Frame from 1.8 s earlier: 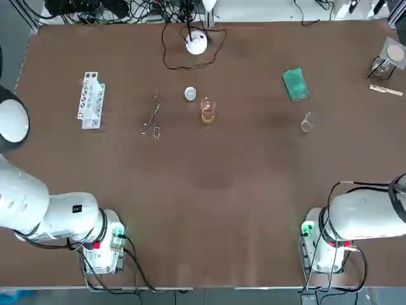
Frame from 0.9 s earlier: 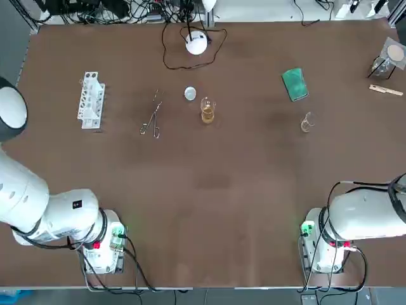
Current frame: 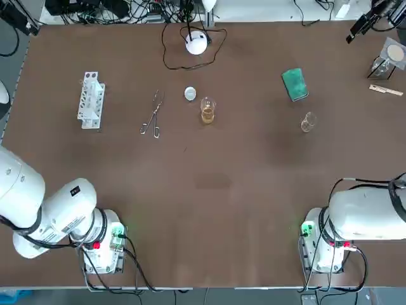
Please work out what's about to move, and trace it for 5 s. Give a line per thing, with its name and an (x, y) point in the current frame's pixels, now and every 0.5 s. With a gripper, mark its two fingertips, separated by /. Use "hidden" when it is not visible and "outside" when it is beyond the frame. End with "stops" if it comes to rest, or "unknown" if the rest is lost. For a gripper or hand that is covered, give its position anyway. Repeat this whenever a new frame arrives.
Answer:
left gripper: outside outside outside (68, 71)/(65, 90) (75, 74)/(72, 93) (83, 80)/(81, 95) (87, 82)/(86, 95) (90, 84)/(89, 94) (91, 85)/(90, 92) (90, 85)/(90, 90) (90, 83)/(89, 88)
right gripper: (348, 43)/(363, 34) (353, 64)/(360, 50) (344, 91)/(347, 75) (334, 117)/(334, 99) (326, 132)/(324, 112) (322, 133)/(319, 113) (319, 133)/(316, 113) (315, 134)/(313, 114) (310, 134)/(308, 114) (306, 134)/(304, 114) (305, 133)/(302, 113)

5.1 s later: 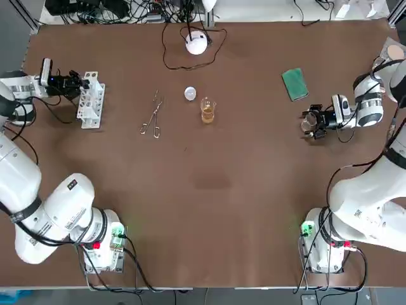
glass test tube: (86, 86) (85, 84) (84, 81) (83, 78) (81, 74) (84, 68) (104, 63) (125, 59) (143, 60) (159, 71) (175, 82)
small clear glass beaker: (308, 122) (308, 122) (308, 122) (308, 122) (309, 121) (306, 117) (297, 113) (288, 109) (278, 105) (267, 103) (255, 101)
left gripper: (89, 82)/(89, 88) (89, 79)/(88, 85) (88, 76)/(87, 81) (87, 72)/(85, 78) (84, 69)/(84, 75) (86, 61)/(85, 67) (108, 55)/(107, 61) (130, 50)/(128, 56) (150, 51)/(148, 57) (167, 64)/(165, 69) (184, 76)/(181, 80)
right gripper: (304, 133)/(302, 113) (303, 135)/(300, 116) (302, 135)/(300, 117) (301, 132)/(299, 119) (301, 130)/(300, 120) (299, 126)/(298, 117) (290, 122)/(289, 113) (280, 117)/(280, 109) (270, 114)/(270, 105) (259, 111)/(260, 103) (248, 109)/(249, 101)

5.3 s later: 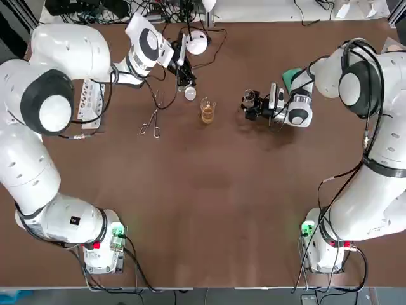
left gripper: (195, 83)/(191, 87) (197, 89)/(194, 93) (197, 93)/(194, 96) stops

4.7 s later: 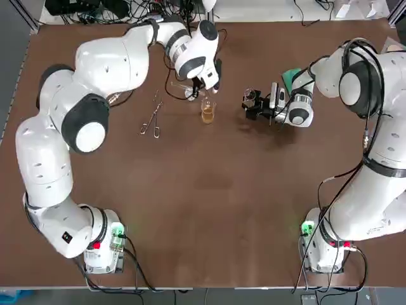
glass test tube: (188, 89) (190, 91) (190, 93) (192, 96) (189, 92) (190, 92) (191, 90) (192, 90) (177, 72) (149, 57) (114, 48)
small clear glass beaker: (249, 98) (249, 98) (249, 98) (249, 98) (249, 98) (249, 98) (249, 98) (249, 98) (248, 98) (243, 97) (235, 95)
left gripper: (197, 95)/(193, 97) (199, 97)/(195, 100) (199, 100)/(195, 103) (200, 103)/(196, 106) (197, 97)/(193, 101) (197, 98)/(194, 101) (198, 96)/(194, 99) (198, 95)/(194, 98) (183, 76)/(180, 79) (156, 58)/(154, 62) (124, 45)/(121, 50)
right gripper: (242, 107)/(243, 99) (242, 107)/(243, 99) (242, 107)/(243, 99) (242, 107)/(243, 99) (242, 107)/(243, 99) (242, 107)/(243, 99) (242, 107)/(243, 99) (242, 107)/(243, 99) (241, 107)/(242, 98) (235, 105)/(237, 97) (227, 103)/(230, 95)

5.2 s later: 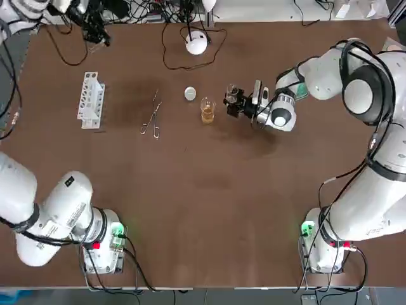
glass test tube: (100, 44) (82, 52) (82, 62) (80, 70) (79, 74) (80, 75) (80, 76) (83, 80) (84, 84) (86, 88) (86, 89)
small clear glass beaker: (232, 94) (224, 91) (216, 93) (210, 98) (207, 101) (206, 101) (205, 100) stops
left gripper: (111, 39)/(108, 45) (87, 43)/(86, 49) (86, 54)/(85, 60) (82, 65)/(81, 71) (81, 70)/(80, 76) (82, 70)/(81, 77) (84, 71)/(82, 77) (86, 75)/(85, 81) (88, 79)/(87, 85) (89, 83)/(89, 89) (90, 84)/(89, 90)
right gripper: (224, 102)/(226, 95) (215, 98)/(219, 92) (207, 102)/(211, 95) (200, 105)/(205, 99) (197, 105)/(202, 100) (196, 104)/(201, 100) (196, 104)/(200, 100) (196, 103)/(200, 99) (195, 103)/(200, 98) stops

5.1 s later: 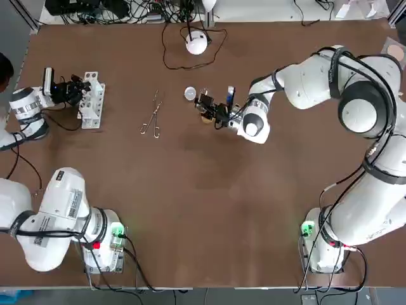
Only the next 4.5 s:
left gripper: (91, 85)/(89, 90) (89, 79)/(87, 93) (84, 73)/(83, 93) (72, 60)/(70, 82) (72, 41)/(69, 64) (85, 23)/(81, 45) (100, 15)/(96, 35) (112, 7)/(108, 27) stops
right gripper: (195, 103)/(201, 95) (195, 103)/(201, 93) (195, 104)/(202, 92) (196, 104)/(203, 90) (197, 104)/(204, 88) stops

